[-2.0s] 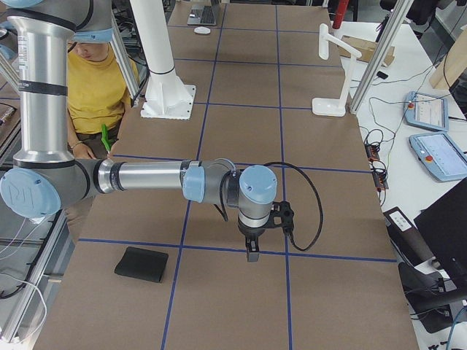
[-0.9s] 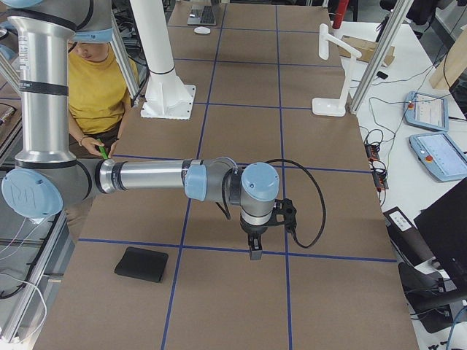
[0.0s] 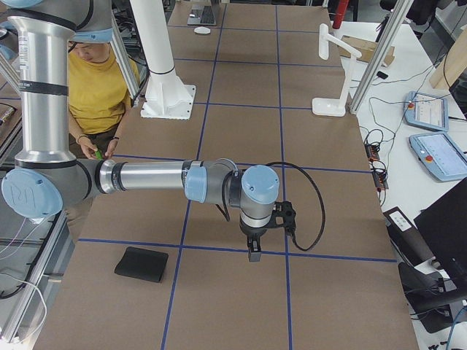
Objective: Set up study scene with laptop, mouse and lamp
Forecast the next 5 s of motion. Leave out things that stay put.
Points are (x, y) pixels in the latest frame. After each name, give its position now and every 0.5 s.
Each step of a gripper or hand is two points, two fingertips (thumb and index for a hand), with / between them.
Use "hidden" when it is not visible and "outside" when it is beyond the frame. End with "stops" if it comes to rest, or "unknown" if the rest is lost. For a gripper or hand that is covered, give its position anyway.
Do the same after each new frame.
human hand on the left: (97, 149)/(93, 158) (84, 155)/(80, 161) (84, 150)/(81, 156) (91, 138)/(91, 146) (99, 126)/(101, 137) (106, 120)/(110, 128) (109, 119)/(113, 125) (109, 119)/(113, 125) (109, 120)/(112, 125) (106, 122)/(106, 129) (103, 124)/(103, 131)
human hand on the right: (107, 152)/(106, 158) (107, 153)/(105, 159) (105, 148)/(104, 154) (103, 140)/(102, 146) (101, 132)/(101, 138) (102, 135)/(103, 142) (101, 138)/(102, 146) (99, 139)/(99, 147) (96, 140)/(96, 147) (100, 140)/(99, 147) (97, 136)/(96, 143)

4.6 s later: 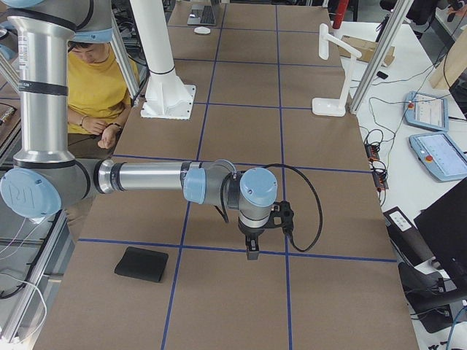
grey open laptop: (205, 12) (213, 10) (221, 8) (232, 6) (251, 8) (269, 11) (278, 20) (281, 35) (279, 54) (276, 73) (274, 82)
human hand on the left: (106, 122)/(104, 130) (103, 124)/(103, 131) (100, 126)/(102, 133) (98, 126)/(102, 133) (100, 123)/(107, 128) (101, 119)/(112, 123) (102, 115)/(114, 118) (103, 113)/(115, 115) stops
human hand on the right: (101, 140)/(100, 147) (96, 135)/(95, 142) (90, 130)/(89, 137) (86, 125)/(84, 131) (82, 119)/(80, 125) (79, 113)/(76, 118) (78, 105)/(73, 109) (77, 100)/(71, 104) stops
robot's left gripper: outside outside outside outside outside outside outside outside (295, 15)/(296, 15) (288, 31)/(289, 31) (284, 42)/(285, 42)

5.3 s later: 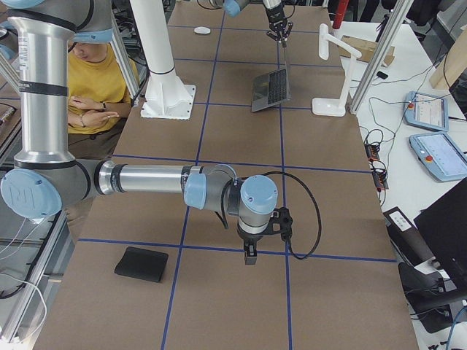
grey open laptop: (273, 86) (277, 94) (280, 101) (283, 102) (285, 102) stops
green-handled reacher stick: hidden hidden hidden hidden hidden (110, 171) (74, 173) (49, 173) (37, 171) (34, 167) (32, 165)
human hand on the left: (104, 112)/(117, 115) (97, 136)/(99, 139) (91, 156)/(83, 161) (94, 150)/(89, 158) (97, 144)/(95, 154) (98, 140)/(98, 152) (85, 150)/(83, 157) outside outside outside outside
human hand on the right: (76, 97)/(70, 101) (82, 115)/(80, 121) (89, 131)/(89, 138) (92, 136)/(93, 145) (96, 140)/(97, 151) (98, 143)/(99, 154) (91, 129)/(88, 139) (87, 123)/(82, 133) (85, 125)/(79, 134) stops
robot's left gripper: (284, 50)/(285, 49) (288, 63)/(289, 63) (294, 71)/(294, 71) (297, 74)/(298, 74) (299, 76)/(300, 76) (293, 76)/(304, 71) (285, 68)/(302, 60) (270, 52)/(285, 46) (257, 37)/(265, 39) (247, 25)/(248, 32) (245, 15)/(242, 21)
robot's right gripper: (247, 230)/(248, 258) (247, 231)/(248, 259) (246, 231)/(248, 259) (246, 232)/(248, 259) (246, 232)/(248, 259) (246, 231)/(248, 259) (246, 231)/(247, 259) (246, 232)/(247, 259) (247, 230)/(249, 258) (252, 227)/(255, 254) (254, 220)/(258, 247)

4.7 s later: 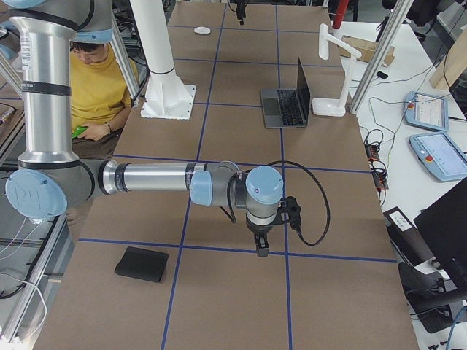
green-handled reacher stick: (33, 165) (31, 166) (29, 166) (30, 165) (34, 170) (48, 192) (58, 207) stops
human hand on the left: outside outside (50, 145)/(45, 151) (50, 147)/(44, 153) (51, 146)/(45, 153) (57, 136)/(53, 143) (61, 128)/(58, 136) outside outside outside (54, 51)/(51, 45)
human hand on the right: (83, 126)/(77, 136) (83, 122)/(75, 134) (82, 119)/(73, 132) (82, 125)/(76, 135) (84, 131)/(80, 140) (93, 143)/(93, 151) (100, 150)/(101, 159) (100, 150)/(102, 159) (100, 150)/(102, 159) (100, 152)/(101, 162) (100, 152)/(100, 163)
robot's left gripper: (244, 20)/(242, 28) (246, 10)/(242, 14) (245, 7)/(241, 11) (244, 8)/(241, 12) (245, 5)/(242, 9) (246, 2)/(244, 6) stops
robot's right gripper: (255, 224)/(260, 251) (246, 219)/(250, 246) (226, 220)/(228, 247) (212, 227)/(211, 253) (203, 227)/(199, 251) (193, 231)/(182, 254) (184, 235)/(176, 260) (178, 236)/(175, 262) (197, 234)/(178, 252) (193, 257)/(167, 267) (191, 259)/(164, 267)

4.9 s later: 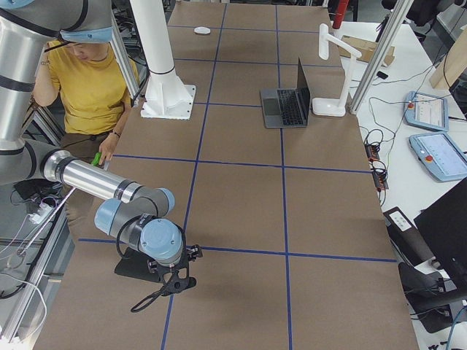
human hand on the left: (50, 50)/(47, 44) (65, 54)/(61, 48) (81, 58)/(74, 53) (92, 61)/(83, 56) (92, 61)/(83, 56) (93, 61)/(83, 56) (91, 60)/(82, 56) (91, 84)/(83, 83) (92, 116)/(84, 117) (92, 147)/(85, 152) (93, 152)/(87, 159)
robot's right gripper: (192, 259)/(165, 268) (185, 258)/(158, 266) (180, 267)/(152, 274) (181, 253)/(159, 252) (165, 261)/(147, 257) (167, 268)/(152, 264) (177, 269)/(158, 266) (169, 274)/(153, 271) (168, 279)/(151, 276) (160, 279)/(144, 276) (157, 279)/(143, 276)

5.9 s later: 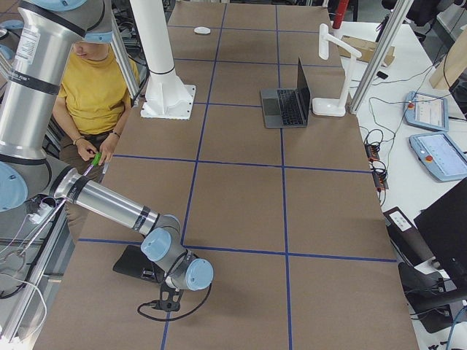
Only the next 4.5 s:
black mouse pad: (139, 263) (139, 263) (152, 254) (180, 238) (214, 220) (247, 202) (260, 188) (269, 175) (274, 170) (279, 167)
robot's right gripper: (156, 277)/(145, 275) (155, 273)/(153, 273) (164, 260)/(164, 260) (193, 240)/(193, 240) (235, 214)/(235, 214) (260, 182)/(260, 182) (272, 158)/(272, 158) (281, 154)/(281, 154) (285, 158)/(285, 158) (290, 155)/(290, 155)

